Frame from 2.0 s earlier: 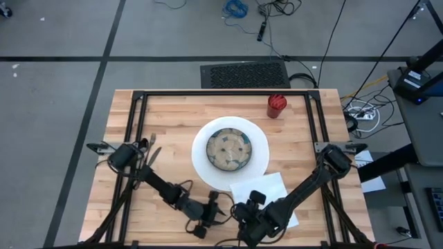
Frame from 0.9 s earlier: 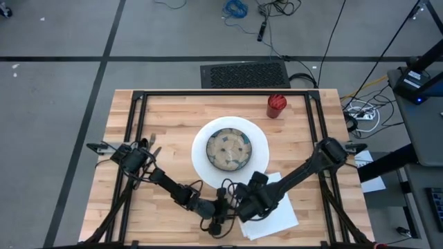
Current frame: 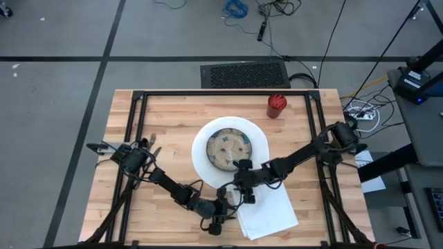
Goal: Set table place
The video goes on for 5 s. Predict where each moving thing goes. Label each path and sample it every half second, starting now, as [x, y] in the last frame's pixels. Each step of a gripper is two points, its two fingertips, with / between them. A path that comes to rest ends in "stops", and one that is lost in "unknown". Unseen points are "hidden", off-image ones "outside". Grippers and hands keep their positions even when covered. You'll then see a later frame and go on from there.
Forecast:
robot's right gripper: [234, 189]/[233, 182] [234, 192]/[233, 186] [233, 191]/[232, 188] [232, 190]/[232, 189] [232, 191]/[231, 188] [232, 192]/[231, 189] [231, 192]/[230, 191] [229, 190]/[229, 190] [229, 187]/[229, 187] [230, 191]/[230, 188] [242, 196]/[242, 188]

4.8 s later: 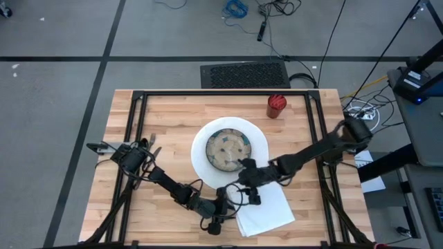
robot's left gripper: [236, 211]/[234, 218] [232, 214]/[231, 221] [245, 212]/[244, 219] [244, 215]/[243, 222] [239, 211]/[238, 219] [236, 211]/[236, 218] [236, 212]/[236, 219] [236, 212]/[236, 219] [236, 214]/[236, 221] [242, 210]/[242, 218] [244, 193]/[246, 200]
robot's right gripper: [237, 191]/[236, 183] [249, 212]/[250, 204] [279, 209]/[282, 202] [290, 205]/[293, 199] [280, 218]/[282, 209] [269, 234]/[268, 226] [267, 227]/[266, 220] [263, 225]/[262, 217] [262, 226]/[264, 217] [269, 215]/[275, 209] [262, 197]/[267, 193]

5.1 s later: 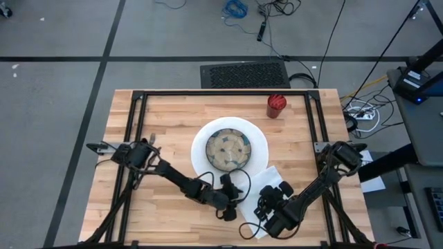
white paper napkin: [267, 201] [266, 206] [266, 207] [266, 208] [264, 209] [262, 209] [262, 209] [261, 209] stops
robot's left gripper: [243, 193]/[244, 199] [242, 208]/[242, 215] [246, 209]/[245, 217] [250, 190]/[251, 196] [245, 189]/[246, 195] [247, 190]/[248, 197] [247, 192]/[248, 198] [243, 190]/[244, 196] [243, 190]/[244, 196] [251, 184]/[251, 191] [250, 161]/[252, 167]
robot's right gripper: [261, 197]/[267, 192] [269, 205]/[275, 200] [261, 225]/[265, 218] [268, 224]/[271, 217] [277, 219]/[281, 212] [274, 217]/[278, 210] [266, 207]/[270, 200] [262, 201]/[266, 194] [260, 204]/[264, 197] [287, 196]/[292, 191] [289, 196]/[295, 193]

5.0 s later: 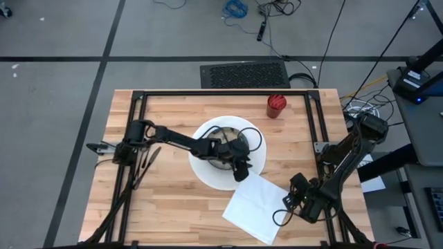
robot's left gripper: [250, 161]/[252, 167] [250, 164]/[251, 169] [249, 165]/[251, 170] [248, 163]/[249, 169] [247, 166]/[247, 174] [250, 167]/[249, 176] [250, 169]/[248, 178] [244, 174]/[242, 181] [244, 175]/[244, 175] [240, 182]/[240, 182] [237, 197]/[237, 197]
robot's right gripper: [289, 196]/[295, 193] [288, 199]/[293, 195] [285, 199]/[286, 197] [285, 190]/[285, 190] [278, 195]/[278, 195] [274, 207]/[274, 207] [274, 211]/[274, 211] [278, 207]/[278, 207] [281, 201]/[281, 201] [283, 197]/[283, 197] [284, 211]/[284, 211]

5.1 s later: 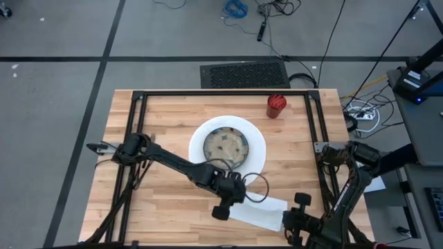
white paper napkin: [258, 211] [255, 212] [253, 215] [253, 216] [253, 217] [253, 217] [234, 214] [212, 206] [196, 196] stops
robot's left gripper: [237, 201]/[237, 201] [235, 209]/[235, 209] [233, 215]/[233, 215] [229, 226]/[226, 230] [242, 211]/[240, 216] [239, 215]/[237, 220] [221, 209]/[219, 214] [195, 194]/[193, 198] [180, 187]/[178, 192] [176, 202]/[176, 208] [177, 189]/[179, 194]
robot's right gripper: [284, 213]/[284, 213] [280, 222]/[280, 222] [279, 225]/[279, 224] [277, 231]/[278, 223] [272, 224]/[275, 214] [272, 234]/[273, 224] [265, 226]/[268, 216] [250, 224]/[252, 214] [229, 214]/[232, 205] [219, 191]/[223, 182] [221, 192]/[225, 183]

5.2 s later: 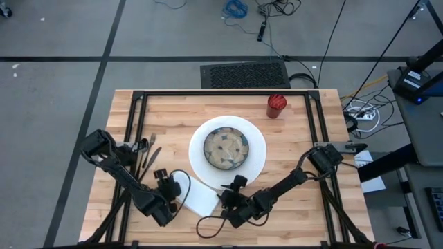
white paper napkin: [194, 194] [190, 191] [189, 190] [185, 183] [177, 172] [171, 164] [170, 162] stops
robot's left gripper: [175, 182]/[176, 187] [172, 168]/[173, 172] [187, 183]/[189, 187] [172, 175]/[173, 180] [167, 158]/[168, 163] [175, 167]/[177, 171] [171, 161]/[173, 165] [168, 156]/[171, 160] [153, 151]/[156, 153] [149, 148]/[149, 148] [153, 137]/[155, 139]
robot's right gripper: [218, 195]/[222, 186] [210, 208]/[212, 199] [214, 220]/[217, 210] stops

